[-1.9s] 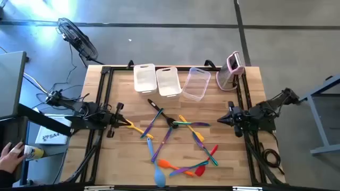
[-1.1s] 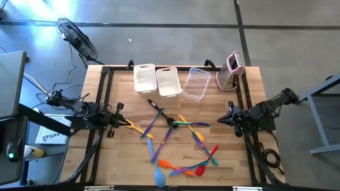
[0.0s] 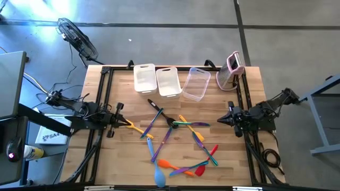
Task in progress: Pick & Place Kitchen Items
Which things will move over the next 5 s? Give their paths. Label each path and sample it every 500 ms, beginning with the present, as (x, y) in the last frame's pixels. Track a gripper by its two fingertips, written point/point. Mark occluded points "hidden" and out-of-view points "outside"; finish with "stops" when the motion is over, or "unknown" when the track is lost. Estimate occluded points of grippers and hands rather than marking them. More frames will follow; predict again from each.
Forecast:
robot's left gripper: (131, 126)/(131, 126) (131, 126)/(131, 126) (130, 124)/(130, 124) (132, 110)/(131, 111) (134, 111)/(132, 117) (140, 112)/(138, 120) (158, 128)/(160, 134) (163, 142)/(168, 147) (163, 145)/(168, 149) (160, 142)/(166, 146) (161, 143)/(166, 147)
robot's right gripper: (217, 121)/(217, 121) (217, 120)/(217, 120) (217, 119)/(217, 119) (220, 109)/(220, 108) (218, 110)/(218, 109) (213, 115)/(214, 107) (213, 116)/(214, 108) (213, 116)/(213, 108) (213, 121)/(212, 113) (212, 124)/(211, 116) (212, 124)/(211, 116)

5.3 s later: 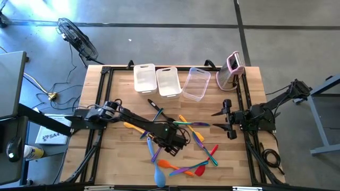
robot's left gripper: (161, 144)/(167, 148) (162, 143)/(167, 147) (162, 142)/(167, 146) (162, 142)/(167, 146) (161, 144)/(166, 148) (160, 144)/(165, 148) (162, 146)/(164, 148) (162, 146)/(163, 147) (166, 146)/(167, 147) (176, 134)/(177, 135) (192, 118)/(193, 119)

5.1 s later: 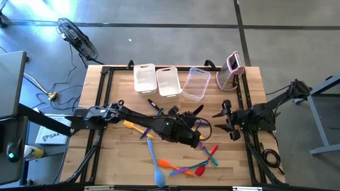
iridescent table knife: hidden hidden (199, 108) (201, 108) (200, 107) (199, 101) (198, 95) (196, 89) (194, 82) stops
robot's left gripper: (191, 115)/(192, 116) (195, 109)/(196, 110) (194, 103)/(195, 104) (195, 106)/(195, 107) (195, 105)/(196, 107) (190, 110)/(191, 115) (172, 112)/(174, 117) (171, 111)/(172, 117) (170, 108)/(172, 114) stops
robot's right gripper: (214, 125)/(212, 117) (213, 113)/(213, 105) (202, 109)/(203, 103) (200, 106)/(201, 101) (200, 106)/(200, 106) (200, 104)/(200, 104) (201, 93)/(201, 93) (198, 76)/(198, 76) (197, 72)/(197, 72) (193, 75)/(193, 75) (192, 77)/(192, 77)

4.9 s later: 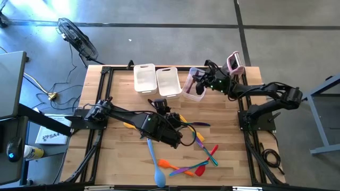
clear plastic container: (195, 84) (193, 87) (193, 88) (192, 89) stops
robot's right gripper: (192, 76)/(193, 76) (191, 79)/(191, 79) (190, 79)/(190, 79) (189, 82)/(189, 81) (189, 83)/(189, 83) (190, 84)/(190, 84) (189, 86)/(191, 83) (192, 83)/(196, 79) (195, 81)/(199, 77) (198, 80)/(202, 75) (198, 79)/(202, 74)

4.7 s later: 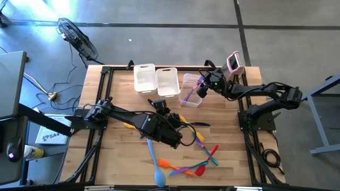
robot's left gripper: (170, 110)/(172, 116) (170, 111)/(171, 117) (169, 114)/(170, 120) (163, 139)/(162, 145) (160, 156)/(157, 162) (162, 153)/(159, 158) (160, 156)/(158, 162) (158, 158)/(156, 164) (157, 158)/(154, 164) stops
robot's right gripper: (198, 80)/(203, 75) (194, 80)/(198, 75) (190, 96)/(191, 89) (205, 136)/(199, 130) (213, 156)/(206, 149) (219, 165)/(212, 158) (219, 165)/(212, 158) (218, 166)/(212, 158) (213, 165)/(207, 158) stops

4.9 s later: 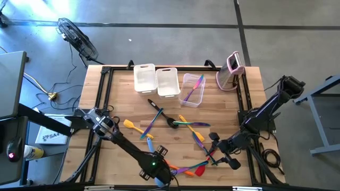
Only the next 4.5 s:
blue silicone spoon: (156, 164) (156, 163) (157, 162) (157, 162) (157, 162) (155, 163) (147, 166) (140, 165) stops
iridescent table knife: (189, 168) (189, 166) (190, 163) stops
robot's left gripper: (158, 158)/(154, 162) (155, 158)/(152, 163) (151, 160)/(150, 162) (151, 161)/(150, 162) (150, 161)/(149, 162) (147, 162)/(146, 164) (141, 165)/(140, 166) (136, 163)/(136, 165) stops

